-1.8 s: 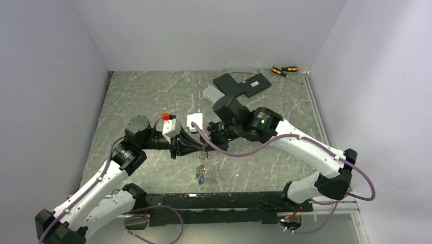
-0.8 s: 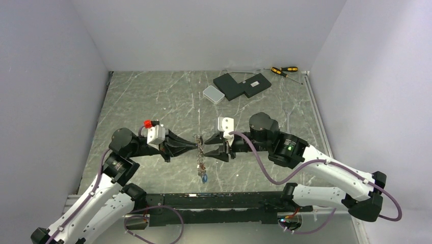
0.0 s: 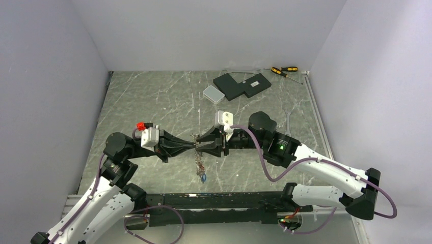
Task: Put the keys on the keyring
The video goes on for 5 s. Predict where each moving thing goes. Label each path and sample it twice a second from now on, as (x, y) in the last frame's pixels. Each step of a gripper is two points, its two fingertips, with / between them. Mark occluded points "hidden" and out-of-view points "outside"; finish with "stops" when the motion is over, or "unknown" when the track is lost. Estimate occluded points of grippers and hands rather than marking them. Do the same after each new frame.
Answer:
robot's left gripper: (195, 144)/(195, 144) (195, 144)/(195, 144) (195, 144)/(195, 144) (193, 136)/(195, 149) (197, 136)/(199, 144) (199, 138)/(200, 143) (200, 141)/(201, 145) (202, 144)/(202, 146) (201, 146)/(201, 146) stops
robot's right gripper: (196, 148)/(196, 140) (197, 146)/(197, 143) (196, 145)/(196, 145) (203, 140)/(203, 140) (209, 139)/(209, 139) (207, 143)/(207, 143) (205, 146)/(205, 145) (203, 146)/(203, 146) (202, 148)/(202, 144) (204, 154)/(204, 142) (202, 153)/(202, 144)

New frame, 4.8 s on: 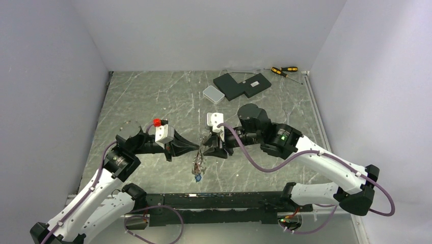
robot's left gripper: (198, 147)/(198, 147) (198, 147)/(198, 147) (198, 147)/(198, 147) (198, 147)/(198, 147) (197, 148)/(197, 148) (195, 148)/(195, 148) (194, 144)/(194, 144) (194, 143)/(194, 143) stops
robot's right gripper: (203, 154)/(203, 145) (200, 153)/(200, 145) (200, 151)/(200, 148) (201, 151)/(201, 151) (200, 152)/(200, 152) (197, 154)/(197, 154) (198, 159)/(198, 150) (201, 150)/(201, 142) (196, 148)/(197, 142) stops

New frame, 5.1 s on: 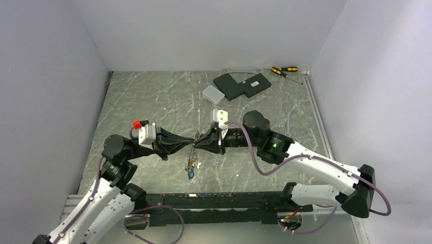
large metal keyring with tagged keys: (193, 153) (192, 154) (204, 156) (202, 157) (206, 158) (206, 159) (203, 160) (200, 155) (197, 153) stops
robot's left gripper: (193, 140)/(193, 140) (193, 139)/(193, 140) (194, 136)/(195, 148) (199, 141)/(199, 149) (201, 141)/(201, 148) (205, 144)/(204, 148) (205, 147)/(205, 147) (202, 144)/(202, 144) (197, 141)/(197, 141) stops
robot's right gripper: (194, 146)/(194, 143) (194, 144)/(194, 144) (207, 148)/(207, 148) (207, 146)/(207, 146) (209, 147)/(209, 147) (208, 148)/(208, 148) (208, 148)/(209, 147) (216, 148)/(218, 134) (205, 147)/(207, 134) (202, 147)/(203, 134) (201, 143)/(201, 141)

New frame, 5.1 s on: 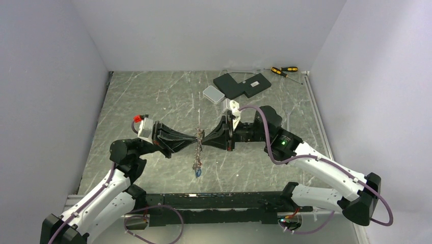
large metal keyring with tagged keys: (198, 150) (197, 152) (193, 155) (190, 162) (188, 164) (188, 163) (189, 163) (189, 164) (186, 166) stops
robot's left gripper: (196, 138)/(196, 138) (196, 139)/(196, 139) (195, 137)/(195, 137) (194, 135)/(194, 135) (186, 125)/(188, 128) (158, 119)/(173, 125) (128, 119)/(150, 119) stops
robot's right gripper: (201, 142)/(201, 141) (199, 144)/(199, 144) (195, 145)/(195, 145) (193, 148)/(193, 147) (199, 146)/(200, 142) (190, 148)/(198, 141) (180, 147)/(191, 140) (182, 154)/(193, 147) (185, 153)/(187, 151) stops

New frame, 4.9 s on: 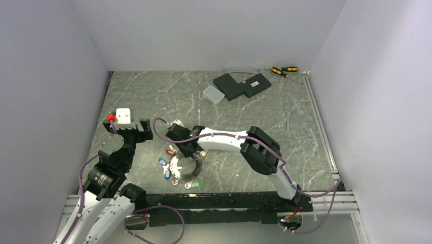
large metal keyring with tagged keys: (186, 166) (185, 165) (187, 156) (193, 154) (196, 149) (200, 156) (201, 155) (199, 152) (195, 151) stops
robot's left gripper: (126, 119)/(148, 119) (126, 119)/(148, 119) (127, 119)/(149, 119) (148, 119)/(165, 127) (183, 133)/(189, 150) (190, 136)/(193, 150) (194, 139)/(195, 148) (195, 141)/(196, 146) (194, 145)/(194, 145) (192, 144)/(192, 144) (191, 142)/(191, 142)
robot's right gripper: (187, 154)/(190, 151) (188, 153)/(188, 152) (187, 143)/(188, 143) (198, 138)/(198, 138) (201, 141)/(201, 141) (201, 144)/(201, 144) (201, 144)/(201, 144) (200, 146)/(200, 145) (198, 148)/(198, 144) (202, 156)/(203, 143) (197, 152)/(200, 143)

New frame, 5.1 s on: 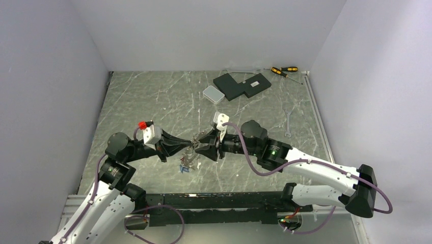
large metal keyring with tagged keys: (193, 150) (192, 150) (191, 153) (194, 162) (201, 165) (211, 172) (204, 144) (212, 121) (213, 124) (205, 126) (201, 129)
robot's left gripper: (191, 142)/(191, 142) (190, 141)/(190, 141) (189, 142)/(189, 142) (188, 143)/(188, 143) (190, 138)/(192, 152) (199, 149)/(197, 164) (200, 142)/(201, 165) (185, 120)/(194, 136) (190, 116)/(198, 122) (200, 116)/(203, 120) (204, 119)/(205, 121)
robot's right gripper: (195, 150)/(198, 141) (192, 148)/(192, 146) (195, 151)/(195, 151) (200, 160)/(200, 160) (203, 165)/(203, 164) (210, 171)/(210, 171) (207, 141)/(207, 140) (212, 119)/(212, 119) (205, 119)/(205, 119) (200, 126)/(200, 126) (200, 127)/(200, 127)

